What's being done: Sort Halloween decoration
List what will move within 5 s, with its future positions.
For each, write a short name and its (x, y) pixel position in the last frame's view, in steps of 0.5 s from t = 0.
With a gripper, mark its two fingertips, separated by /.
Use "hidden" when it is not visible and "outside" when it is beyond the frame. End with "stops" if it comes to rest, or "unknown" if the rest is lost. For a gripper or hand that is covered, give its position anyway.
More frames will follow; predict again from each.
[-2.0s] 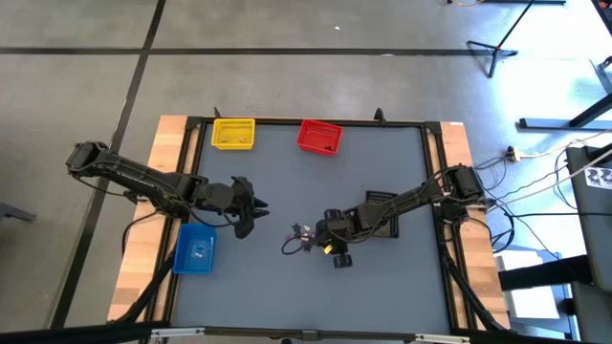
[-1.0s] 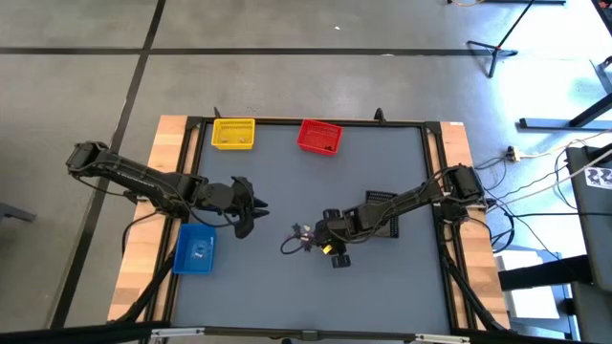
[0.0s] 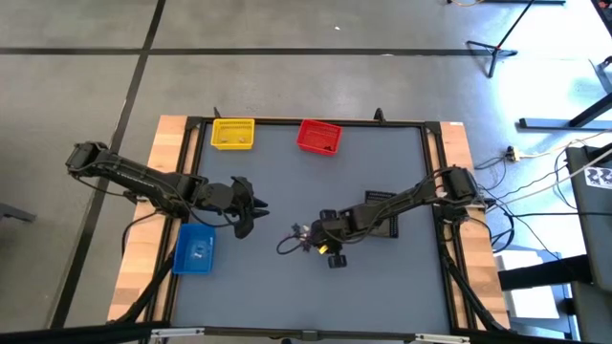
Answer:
small white Halloween trinket: (308, 234) hidden hidden hidden (280, 205) stops
robot's right gripper: (322, 248)/(322, 246) (316, 248)/(315, 246) (302, 232)/(301, 230) (285, 210)/(285, 207) (282, 207)/(282, 205) stops

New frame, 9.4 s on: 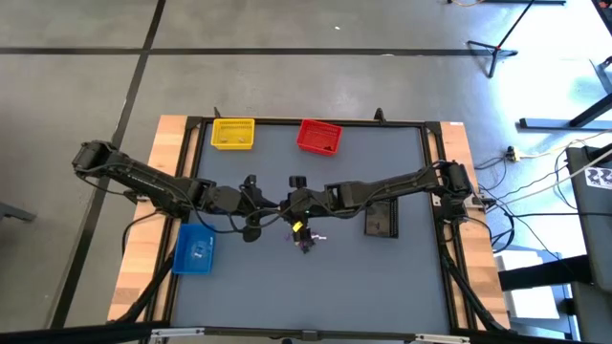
small white Halloween trinket: (279, 207) (279, 206) (279, 205) (279, 201) (278, 189) (275, 171) (272, 156) hidden hidden hidden hidden
robot's left gripper: (279, 208)/(279, 210) (279, 206)/(279, 209) (279, 206)/(279, 209) (279, 204)/(279, 206) (277, 192)/(278, 195) (274, 173)/(275, 175) (262, 142)/(264, 144) (235, 132)/(237, 133) (227, 128)/(229, 129) (223, 126)/(227, 128) (230, 127)/(236, 130)
robot's right gripper: (280, 212)/(280, 205) (280, 216)/(279, 201) (280, 216)/(279, 201) (281, 207)/(281, 192) (285, 208)/(285, 193) (290, 208)/(289, 194) (290, 209)/(289, 194) (291, 209)/(291, 194) (291, 209)/(290, 195) (291, 209)/(290, 195) (298, 210)/(297, 196)

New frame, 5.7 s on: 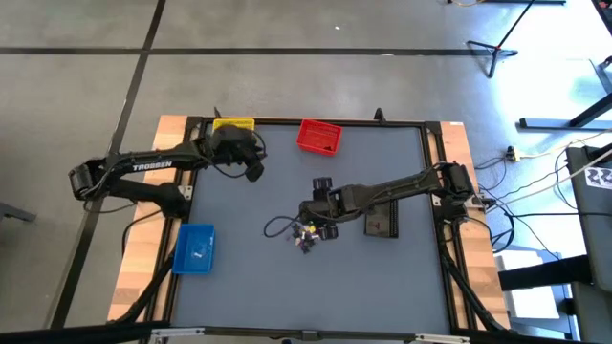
robot's left gripper: (264, 151)/(267, 156) (274, 171)/(276, 177) (277, 184)/(278, 191) (281, 181)/(282, 188) stops
robot's right gripper: (317, 215)/(315, 201) (335, 225)/(334, 211) (356, 227)/(355, 213) (334, 238)/(335, 223) (326, 244)/(326, 230) (324, 243)/(325, 230) (323, 244)/(324, 231) (323, 242)/(323, 236) stops

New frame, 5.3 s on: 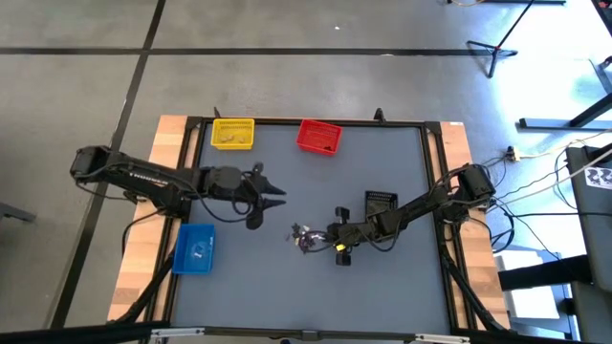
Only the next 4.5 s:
white skeleton hand decoration: (317, 237) (312, 234) (303, 228) (298, 222) (297, 218) stops
robot's left gripper: (286, 195)/(286, 202) (286, 208)/(285, 215) (291, 217)/(290, 224) (292, 216)/(292, 223) stops
robot's right gripper: (323, 239)/(323, 237) (321, 236)/(321, 235) (304, 230)/(304, 228) (300, 222)/(300, 220) (297, 219)/(297, 217) stops

